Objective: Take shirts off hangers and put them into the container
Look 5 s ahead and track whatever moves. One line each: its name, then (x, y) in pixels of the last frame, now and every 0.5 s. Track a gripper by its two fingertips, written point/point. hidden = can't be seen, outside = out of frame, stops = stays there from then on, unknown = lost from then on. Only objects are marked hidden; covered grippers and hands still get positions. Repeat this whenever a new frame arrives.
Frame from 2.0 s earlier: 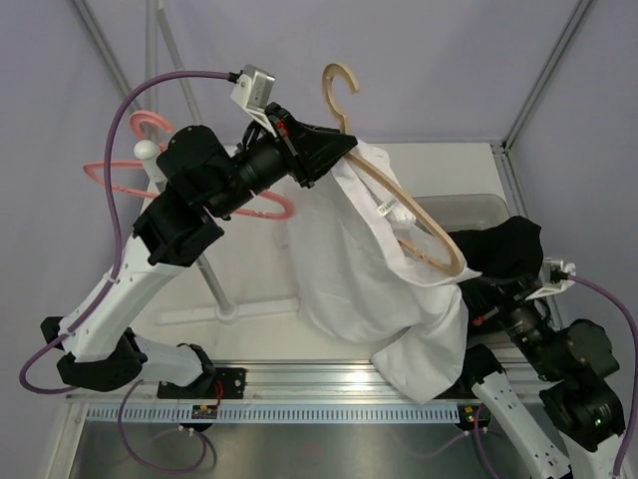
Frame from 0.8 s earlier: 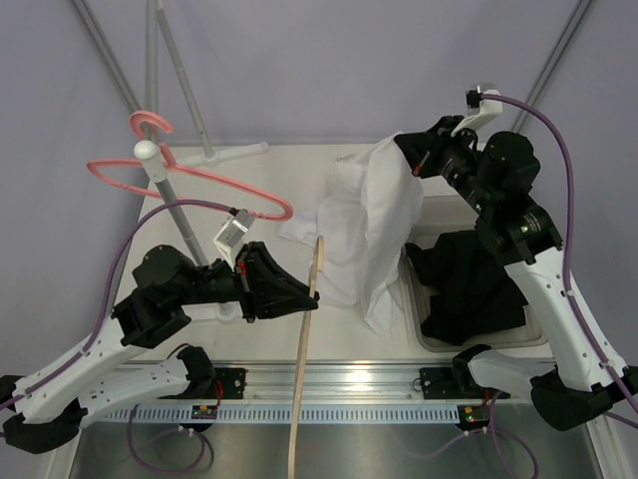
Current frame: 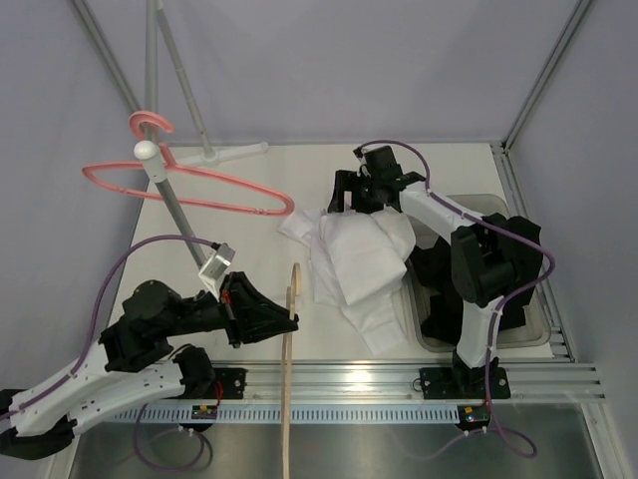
white shirt: (354, 267) (354, 269) (354, 268) (354, 267) (349, 231) (485, 107) (508, 114) (481, 170) (454, 226) (448, 246) (449, 250)
beige hanger: (289, 377) (289, 380) (285, 381) (280, 382) (281, 383) (286, 388) (283, 390) (278, 392) (273, 394) (262, 394) (254, 394)
robot's left gripper: (298, 320)/(298, 322) (304, 324)/(304, 326) (296, 326)/(296, 329) (290, 327)/(290, 330) (291, 330)/(291, 332) (301, 336)/(300, 338) (302, 340)/(302, 342) (295, 344)/(295, 346) (293, 345)/(292, 347) (277, 354)/(276, 356) (266, 357)/(265, 360)
robot's right gripper: (330, 211)/(357, 212) (310, 237)/(337, 231) (312, 245)/(339, 237) (333, 241)/(333, 241) (340, 186)/(340, 186) (552, 3)/(552, 3) (521, 100)/(521, 100) (522, 76)/(522, 76) (476, 176)/(476, 176) (465, 243)/(465, 243) (453, 262)/(456, 263)

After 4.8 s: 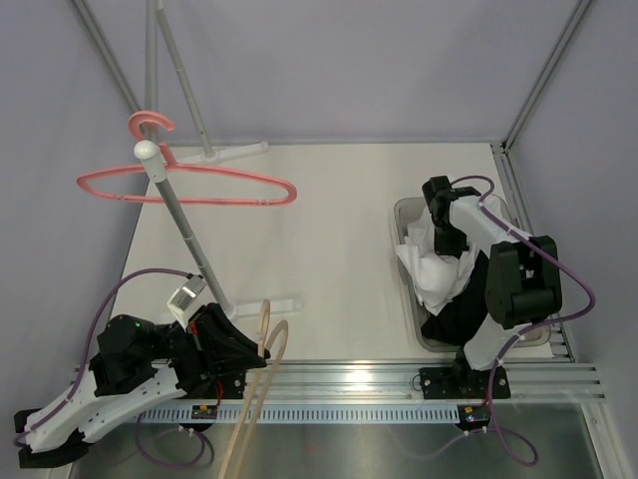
beige hanger: (253, 394) (255, 394) (283, 353) (315, 325) (337, 304) (343, 294) (378, 280) (371, 224) (298, 163) (194, 171) (162, 176)
robot's left gripper: (267, 357)/(266, 359) (271, 357)/(269, 359) (297, 324)/(298, 326) (319, 291)/(321, 292) (342, 271)/(344, 272) (348, 262)/(350, 263) (345, 243)/(376, 261) (333, 285)/(350, 311) (303, 320)/(315, 338) (317, 328)/(336, 344) (325, 331)/(343, 347)
robot's right gripper: (455, 262)/(455, 262) (443, 255)/(479, 259) (427, 221)/(468, 226) (403, 301)/(421, 289) (410, 321)/(429, 312) (422, 326)/(422, 326) (428, 327)/(428, 327) (456, 271)/(456, 271) (338, 164)/(338, 164) (272, 176)/(272, 176) (252, 176)/(252, 176)

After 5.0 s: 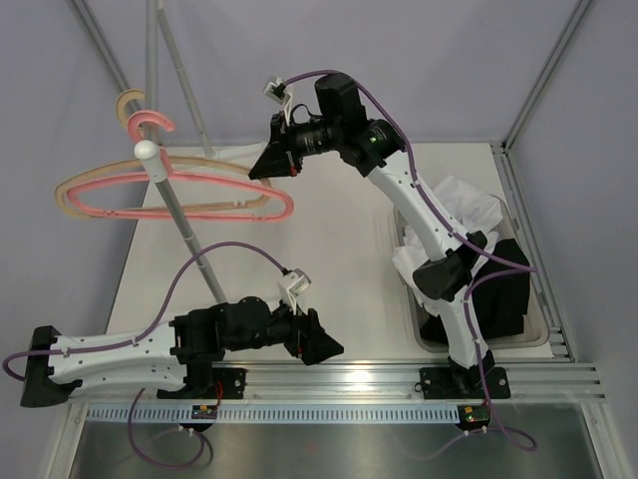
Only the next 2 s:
beige hanger: (159, 177) (115, 168) (149, 172) (167, 170) (189, 162)
pink hanger: (177, 186) (176, 207) (180, 202) (181, 202) (187, 204)
robot's right gripper: (251, 176)/(251, 176) (240, 162)/(240, 162) (252, 174)/(252, 174) (264, 176)/(264, 176) (305, 184)/(331, 161)

